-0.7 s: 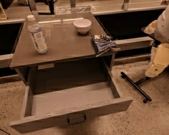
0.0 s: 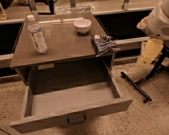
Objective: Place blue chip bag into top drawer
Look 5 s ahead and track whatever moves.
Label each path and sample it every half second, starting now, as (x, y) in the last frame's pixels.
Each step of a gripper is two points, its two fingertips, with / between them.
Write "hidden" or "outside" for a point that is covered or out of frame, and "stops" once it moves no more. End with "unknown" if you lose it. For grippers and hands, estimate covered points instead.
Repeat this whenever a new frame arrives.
blue chip bag: (104, 44) (104, 44) (104, 44) (104, 44) (102, 44) (98, 43) (94, 47) (89, 54) (83, 61) (80, 78) (84, 86)
robot gripper with yellow fingers: (137, 27)/(139, 66) (120, 25)/(120, 60) (112, 27)/(111, 59) (108, 33)/(108, 58) (104, 40)/(104, 51) (101, 39)/(103, 46) (97, 41)/(102, 48) (92, 47)/(99, 54) (86, 56)/(94, 62) (81, 69)/(92, 75) (78, 72)/(96, 83)

